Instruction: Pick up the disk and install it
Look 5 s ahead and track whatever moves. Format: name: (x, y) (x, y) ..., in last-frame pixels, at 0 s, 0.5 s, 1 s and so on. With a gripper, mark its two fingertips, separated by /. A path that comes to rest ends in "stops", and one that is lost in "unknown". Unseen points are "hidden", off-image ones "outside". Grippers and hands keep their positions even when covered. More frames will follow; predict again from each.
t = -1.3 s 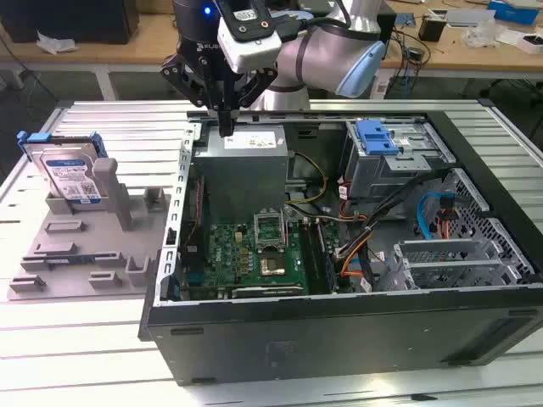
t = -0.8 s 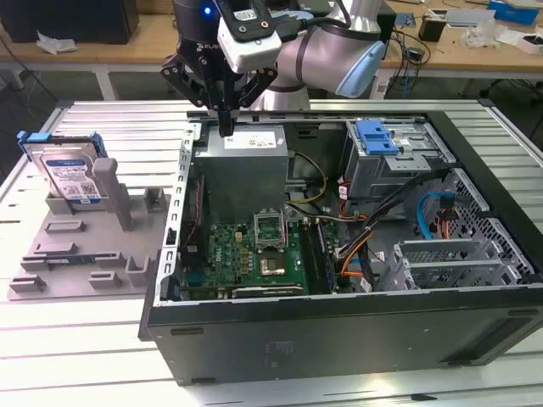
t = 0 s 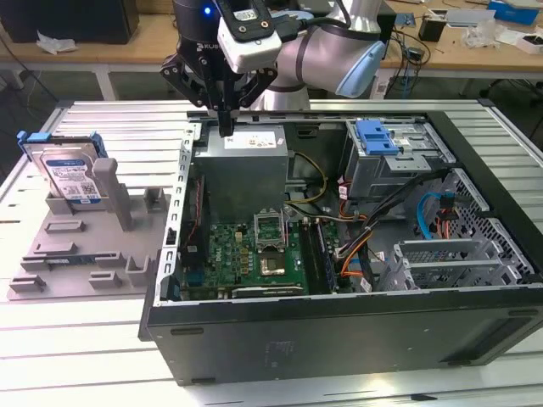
gripper: (228, 132)/(227, 132) (223, 132)/(222, 132) (197, 132)/(197, 132) (175, 130)/(174, 130) (151, 129)/(151, 129) (130, 128)/(130, 128) (106, 126)/(105, 126) (85, 123)/(85, 123) (65, 118)/(64, 118) (55, 112)/(54, 112) (44, 106)/(44, 106)

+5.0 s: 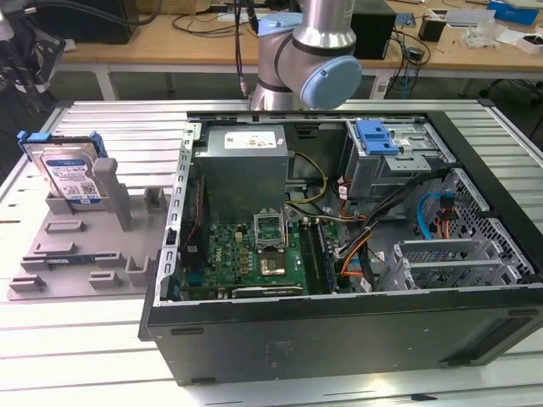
gripper: (44, 106)/(44, 106) (44, 106)/(43, 106) (44, 106)/(43, 106) (44, 106)/(43, 106) (43, 106)/(43, 106) (42, 106)/(41, 106) (45, 106)/(35, 107) (49, 104)/(29, 108) (50, 103)/(25, 109) (49, 103)/(25, 110) (51, 102)/(21, 111)

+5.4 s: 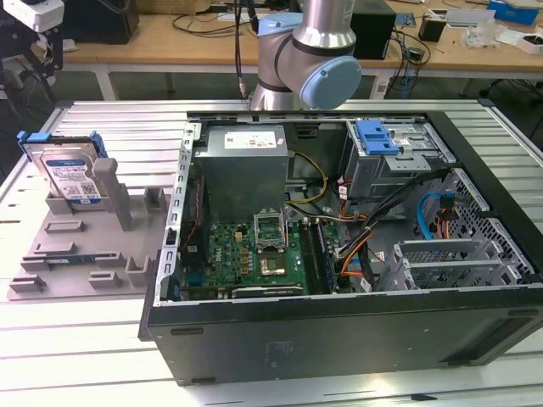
gripper: (50, 102)/(21, 112) (49, 101)/(21, 113) (47, 101)/(21, 113) (45, 102)/(22, 116) (44, 103)/(23, 117) (43, 105)/(24, 119) (41, 107)/(25, 121) (40, 108)/(27, 123) (40, 108)/(27, 123) (47, 108)/(34, 123) (47, 109)/(34, 123)

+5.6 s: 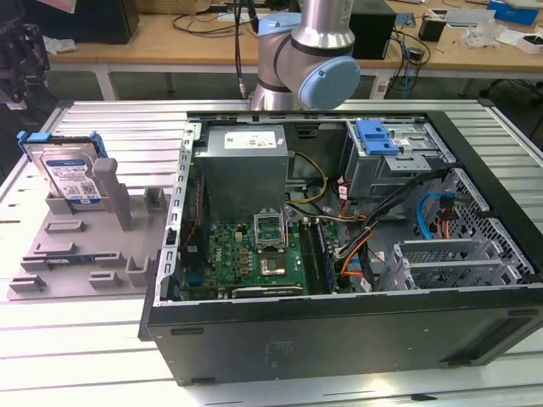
gripper: (47, 109)/(34, 123) (43, 110)/(30, 125) (42, 111)/(30, 125) (42, 111)/(31, 126) (41, 112)/(30, 127) (41, 114)/(31, 129) (42, 117)/(32, 132) (43, 117)/(33, 133) stops

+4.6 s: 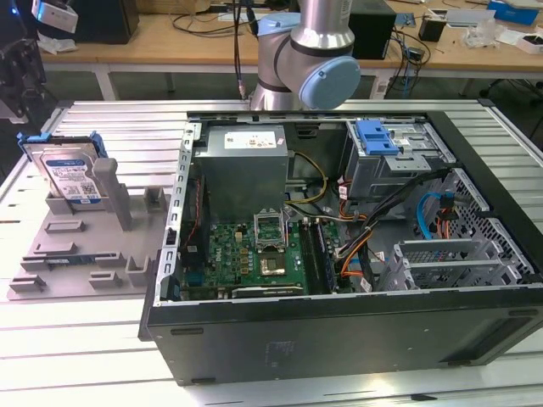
gripper: (43, 120)/(34, 135) (43, 121)/(34, 137) (43, 123)/(34, 138) (43, 125)/(34, 141) (44, 128)/(35, 144) (46, 129)/(37, 145) (48, 132)/(39, 148) (48, 134)/(39, 150) (50, 134)/(41, 150) stops

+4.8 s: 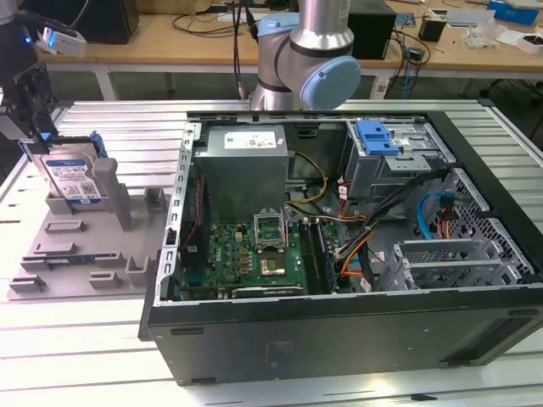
gripper: (50, 137)/(42, 153) (51, 139)/(42, 155) (51, 140)/(43, 156) (52, 141)/(43, 157) (53, 143)/(45, 159) (54, 145)/(46, 161) (54, 145)/(46, 161) stops

